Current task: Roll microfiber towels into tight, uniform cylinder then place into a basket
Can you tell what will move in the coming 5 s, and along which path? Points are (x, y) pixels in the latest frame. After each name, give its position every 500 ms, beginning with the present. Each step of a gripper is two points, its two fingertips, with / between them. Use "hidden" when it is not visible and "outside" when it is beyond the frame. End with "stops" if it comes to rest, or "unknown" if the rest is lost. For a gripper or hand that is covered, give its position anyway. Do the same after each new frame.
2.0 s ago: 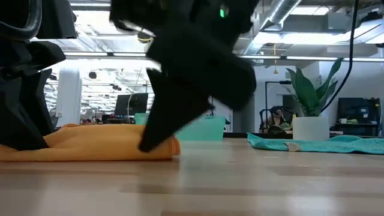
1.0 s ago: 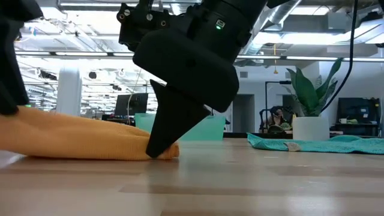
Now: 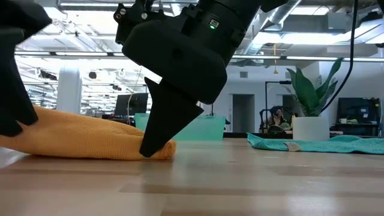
orange microfiber towel: (77, 135) (80, 137) (80, 137) (81, 137) (88, 141) (82, 144) (77, 148) (74, 152) (72, 156) (67, 148) (63, 139)
robot's left gripper: (31, 121)/(17, 130) (35, 151)/(19, 162) (45, 140)/(12, 163) (55, 108)/(29, 126) (70, 136)/(58, 153) (67, 152)/(59, 163) outside outside outside (8, 159)/(6, 160) outside
robot's right gripper: (144, 162)/(145, 161) (143, 162)/(144, 162) (143, 163)/(145, 162) (143, 163)/(145, 162) (143, 165)/(144, 164) (144, 167)/(145, 166) (126, 181)/(128, 181) (24, 116)/(31, 120) (92, 174)/(97, 175) (156, 194)/(158, 194) (196, 133)/(196, 134)

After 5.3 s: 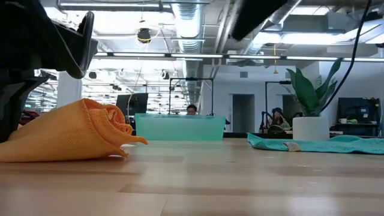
orange microfiber towel: (60, 134) (60, 134) (60, 134) (60, 134) (60, 134) (69, 135) (85, 138) (91, 142) (95, 144) (97, 144) (100, 141)
robot's left gripper: outside outside outside outside outside outside (51, 153)/(50, 153) (58, 152)/(58, 153) (59, 152)/(58, 153) (72, 145)/(62, 155) (55, 86)/(44, 93)
robot's right gripper: (230, 45)/(229, 45) (288, 100)/(287, 99) (249, 49)/(248, 52) (152, 59)/(160, 76) (102, 71)/(120, 93) (102, 69)/(120, 94) (120, 107)/(137, 125) (138, 146)/(152, 155) (139, 157)/(142, 159) (146, 164)/(147, 165) (147, 165)/(148, 165)

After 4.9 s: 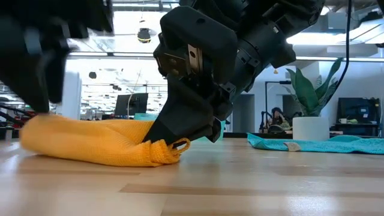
orange microfiber towel: (101, 142) (99, 141) (99, 141) (98, 142) (105, 139) (117, 133) (130, 128) (150, 109) (168, 92) (174, 91) (180, 114)
robot's left gripper: (57, 104)/(44, 114) (61, 64)/(58, 60) (67, 85)/(62, 75) (64, 118)/(63, 103) (61, 155)/(59, 147) (66, 147)/(65, 146) (93, 126)/(93, 125) (128, 103)/(128, 102) (151, 88)/(152, 87) (156, 87)/(157, 87) (162, 118)/(163, 118)
robot's right gripper: (147, 165)/(147, 165) (148, 166)/(149, 167) (147, 166)/(148, 166) (147, 166)/(148, 166) (148, 166)/(149, 167) (148, 165)/(149, 166) (170, 136)/(170, 136) (177, 113)/(177, 113) (175, 81)/(176, 82) (188, 82)/(188, 82) (194, 108)/(194, 108)

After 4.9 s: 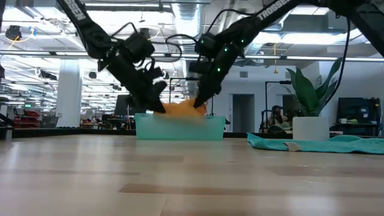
orange microfiber towel: (180, 112) (182, 120) (183, 126) (183, 127) (184, 128) stops
robot's left gripper: (163, 113)/(163, 113) (162, 126)/(162, 126) (158, 129)/(160, 128) (159, 118)/(162, 118) (141, 107)/(144, 107) stops
robot's right gripper: (192, 104)/(192, 104) (199, 113)/(199, 113) (199, 124)/(199, 124) (199, 123)/(199, 123) (201, 124)/(200, 124) (204, 125)/(202, 123) (200, 111)/(198, 111) (193, 116)/(192, 116) (197, 122)/(197, 122) (196, 108)/(196, 108) (196, 126)/(195, 126)

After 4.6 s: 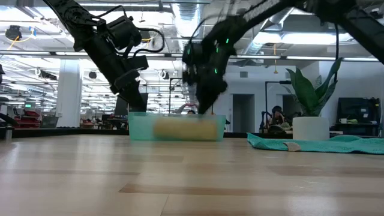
robot's left gripper: (142, 109)/(144, 110) (141, 108)/(143, 109) (141, 108)/(143, 110) (138, 111)/(140, 112) (140, 104)/(141, 106) (136, 114)/(137, 116) (140, 104)/(141, 104) (144, 23)/(143, 14) (146, 22)/(143, 13) (146, 22)/(144, 12) (145, 25)/(142, 15)
robot's right gripper: (195, 116)/(195, 116) (196, 125)/(195, 125) (200, 122)/(199, 122) (215, 95)/(214, 99) (241, 99)/(241, 102) (245, 103)/(246, 105) (246, 95)/(247, 98) (244, 93)/(247, 95) (243, 90)/(248, 92) (255, 112)/(260, 113) (265, 124)/(270, 125)

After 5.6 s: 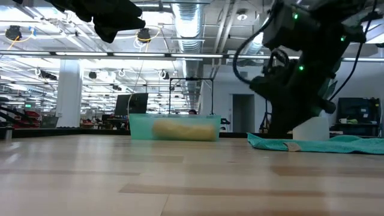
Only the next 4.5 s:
teal microfiber towel: (321, 145) (309, 146) (302, 147) (302, 147) (302, 147) (302, 147) (302, 147) (302, 147) (287, 148) (272, 148)
robot's left gripper: (145, 25)/(143, 15) (144, 28)/(141, 19) (144, 28)/(141, 19) (157, 48)/(152, 46) (195, 80)/(192, 84) (236, 125)/(235, 134) (241, 143)/(241, 154) (235, 159)/(235, 160) (187, 141)/(187, 141) (129, 129)/(129, 129)
robot's right gripper: (266, 134)/(273, 135) (241, 146)/(248, 147) (223, 127)/(229, 130) (229, 78)/(233, 79) (287, 73)/(291, 70) (283, 76)/(287, 73) (276, 76)/(280, 74) (281, 75)/(284, 73) (312, 71)/(314, 67) (347, 72)/(344, 70)

